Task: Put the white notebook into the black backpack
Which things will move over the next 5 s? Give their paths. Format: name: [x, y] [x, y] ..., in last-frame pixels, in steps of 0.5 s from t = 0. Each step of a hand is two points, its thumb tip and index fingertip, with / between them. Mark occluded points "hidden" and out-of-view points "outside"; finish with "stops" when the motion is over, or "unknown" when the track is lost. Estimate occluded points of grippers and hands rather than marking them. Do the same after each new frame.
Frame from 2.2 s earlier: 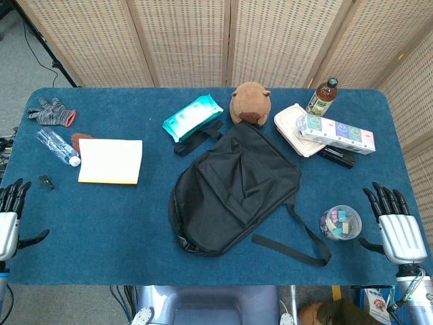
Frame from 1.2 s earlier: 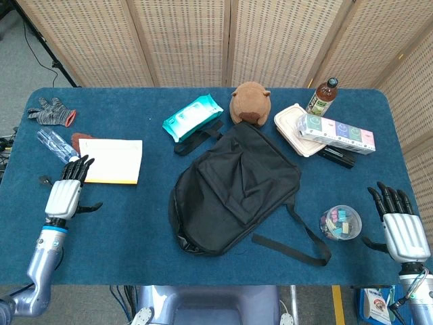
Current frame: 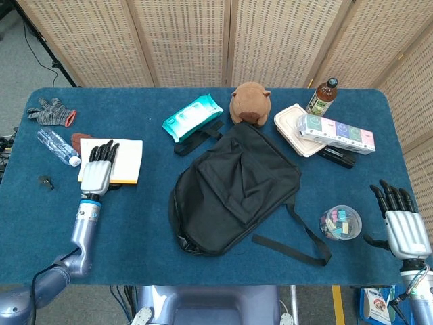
white notebook with yellow spine: [110, 160] [111, 158] [109, 155] [107, 152] [104, 146] [112, 138] [122, 133] [121, 129] [113, 126] [108, 124] [105, 123]
left robot hand: [124, 181]/[118, 144] [118, 175]/[115, 152] [110, 171]/[109, 161] [103, 167]/[101, 161] [96, 161]/[94, 155] [102, 154]/[101, 148] [110, 150]/[110, 143] [108, 147]/[108, 139] [101, 144]/[101, 136] [96, 142]/[96, 134] [93, 141]/[93, 133]
right robot hand: [363, 236]/[371, 186] [362, 236]/[369, 187] [360, 238]/[366, 189] [352, 240]/[355, 190] [326, 239]/[324, 190] [287, 237]/[285, 190] [255, 238]/[254, 193] [229, 234]/[229, 187] [213, 226]/[208, 178] [203, 228]/[185, 184] [195, 233]/[167, 204]

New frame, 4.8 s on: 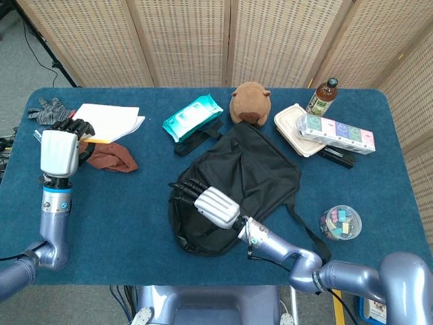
white notebook with yellow spine: [106, 123] [104, 123] [102, 124] [102, 124] [102, 125] [127, 155] [168, 190] [192, 214] [200, 224] [214, 223] [226, 217]
left robot hand: [93, 141]/[93, 133] [91, 141]/[91, 133] [91, 141]/[90, 134] [91, 141]/[90, 134] [90, 143]/[89, 136] [112, 173]/[116, 165] [148, 198]/[153, 191] [170, 210]/[173, 201] [182, 215]/[182, 207] [201, 216]/[203, 208] [218, 212]/[221, 204]
right robot hand: [198, 235]/[170, 198] [189, 230]/[163, 212] [185, 225]/[173, 215] [184, 222]/[180, 215] [189, 220]/[185, 215] [223, 191]/[216, 182] [233, 178]/[226, 169] [234, 172]/[228, 164] [233, 170]/[227, 161] [226, 171]/[219, 162] [217, 174]/[210, 165]

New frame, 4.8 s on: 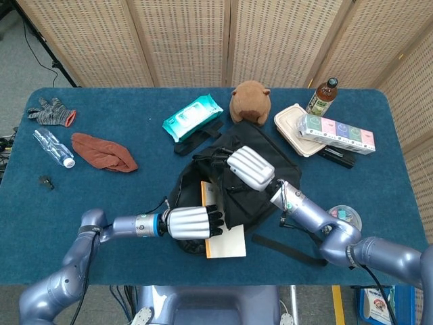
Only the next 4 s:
white notebook with yellow spine: [223, 220] [231, 212] [228, 204] [225, 195] [226, 187] [224, 188] [223, 190] stops
left robot hand: [214, 216]/[216, 207] [224, 207]/[227, 199] [223, 200]/[226, 192] [221, 191]/[223, 183] [216, 182]/[216, 172] [204, 182]/[205, 168] [163, 187]/[172, 162] [123, 174]/[136, 148] [110, 165]/[119, 136]
right robot hand: [221, 171]/[213, 162] [212, 178]/[205, 170] [215, 177]/[208, 169] [218, 175]/[211, 167] [218, 173]/[211, 165] [223, 171]/[216, 162] [224, 177]/[218, 168] [210, 201]/[193, 181] [220, 204]/[196, 164]

